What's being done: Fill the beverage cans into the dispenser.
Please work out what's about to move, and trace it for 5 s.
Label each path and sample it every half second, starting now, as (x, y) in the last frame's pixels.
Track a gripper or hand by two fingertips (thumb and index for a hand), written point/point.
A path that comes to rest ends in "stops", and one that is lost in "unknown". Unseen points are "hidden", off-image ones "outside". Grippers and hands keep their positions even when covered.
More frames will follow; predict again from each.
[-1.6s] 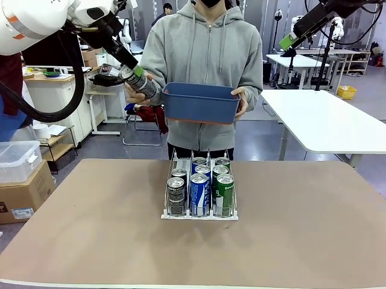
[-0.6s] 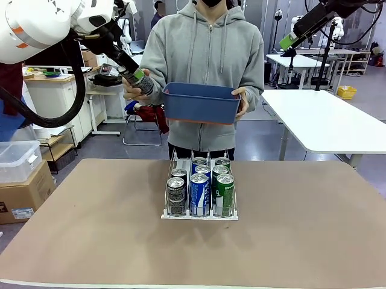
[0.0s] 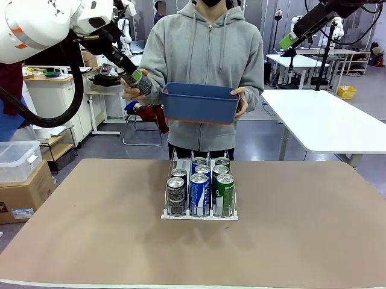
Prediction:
black beverage can with yellow-green label: (136, 80) (135, 80) (134, 80) (134, 80) (134, 80) (134, 80) (134, 80) (134, 92) (124, 117) (122, 124) (123, 131)
blue plastic bin: (201, 104) (201, 103) (201, 102) (199, 103) (193, 102) (188, 102) (190, 103) (200, 104) (202, 104) stops
hand on the left: (146, 73)/(139, 91) (146, 73)/(139, 91) (145, 74)/(139, 92) (145, 74)/(139, 92) (149, 76)/(143, 106) (159, 92)/(163, 109) (157, 91)/(160, 111) (168, 90)/(165, 115) (171, 90)/(166, 115) stops
hand on the right: (231, 93)/(236, 115) (232, 92)/(236, 114) (232, 92)/(237, 114) (230, 92)/(235, 114) (223, 91)/(229, 113) (218, 89)/(224, 111) (220, 90)/(226, 113) (229, 90)/(236, 112) stops
robot's left gripper: (136, 76)/(134, 75) (138, 80)/(129, 73) (138, 79)/(129, 72) (138, 79)/(129, 72) (138, 79)/(129, 72) (138, 79)/(129, 72) (138, 79)/(129, 72) (139, 89)/(130, 82) (128, 121)/(118, 113) (128, 122)/(118, 114) (130, 128)/(119, 120)

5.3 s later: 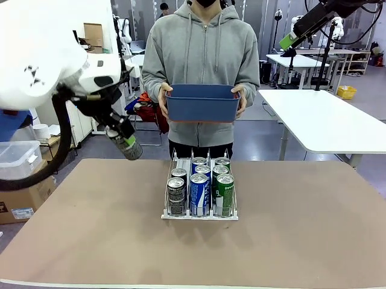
black beverage can with yellow-green label: (124, 142) (142, 172) (151, 183) (158, 190) (165, 196) (171, 199) (176, 194) (171, 189) (172, 191) (174, 194) (177, 197)
black beverage can: (176, 196) (176, 196) (176, 196) (176, 196) (176, 196) (177, 195) (178, 188) stops
black beverage can: (179, 186) (179, 186) (179, 186) (179, 186) (179, 186) (179, 186) (180, 182) (180, 178) stops
robot's left gripper: (132, 142)/(119, 134) (146, 172)/(134, 163) (161, 191)/(150, 182) (163, 190)/(151, 181) (176, 198)/(163, 191) (178, 200)/(164, 192) (185, 195)/(172, 189) (178, 189)/(164, 183) (180, 192)/(167, 186) (183, 197)/(167, 189) (182, 193)/(161, 183)

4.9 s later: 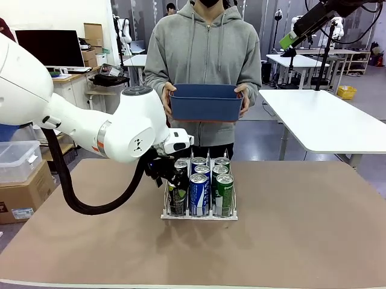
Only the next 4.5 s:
robot's left gripper: (183, 195)/(162, 185) (180, 185)/(157, 176) (180, 186)/(157, 177) (177, 177)/(157, 167) (135, 110)/(123, 103) (109, 58)/(101, 55) (105, 30)/(95, 28) stops

